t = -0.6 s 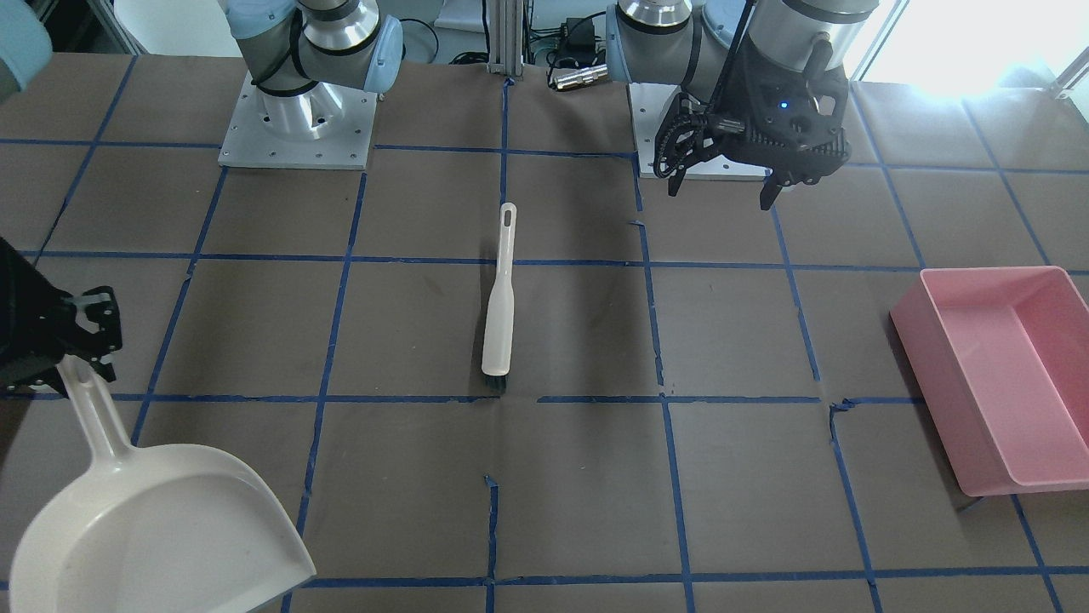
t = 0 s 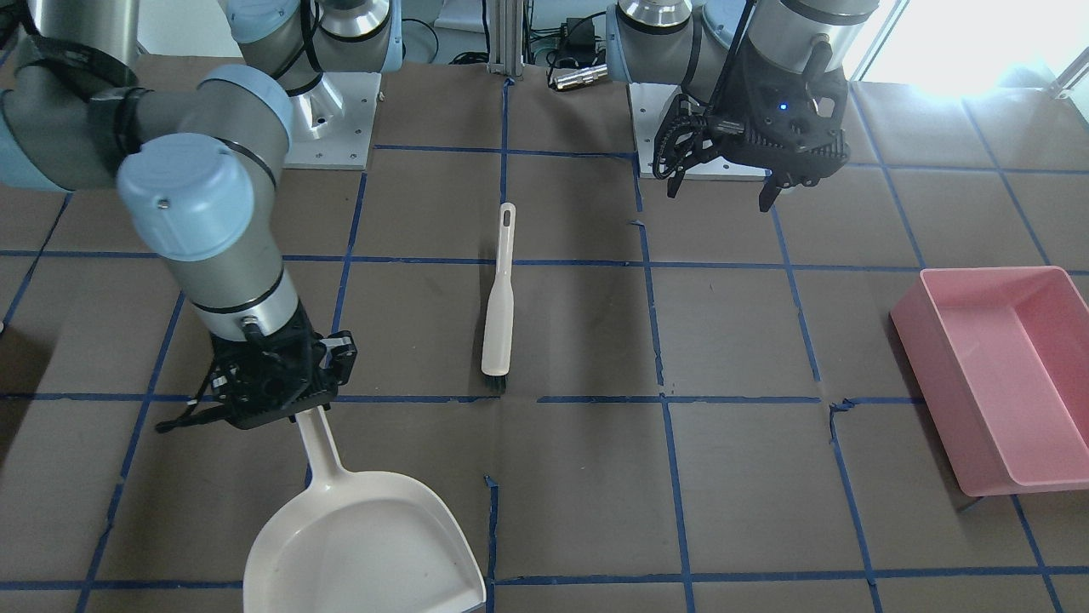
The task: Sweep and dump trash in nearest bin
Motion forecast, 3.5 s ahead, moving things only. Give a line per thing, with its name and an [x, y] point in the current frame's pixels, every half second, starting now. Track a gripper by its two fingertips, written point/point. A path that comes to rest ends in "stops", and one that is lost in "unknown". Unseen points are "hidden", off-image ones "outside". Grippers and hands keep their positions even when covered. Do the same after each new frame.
white plastic dustpan: [361, 536] [405, 539] [449, 541] [493, 543] stops
robot's right gripper: [327, 402]/[299, 412] [449, 414]/[425, 421] [497, 415]/[474, 418] [501, 415]/[478, 417] [508, 417]/[470, 420] [477, 398]/[401, 403] [345, 302]/[257, 303] [298, 244]/[210, 242]

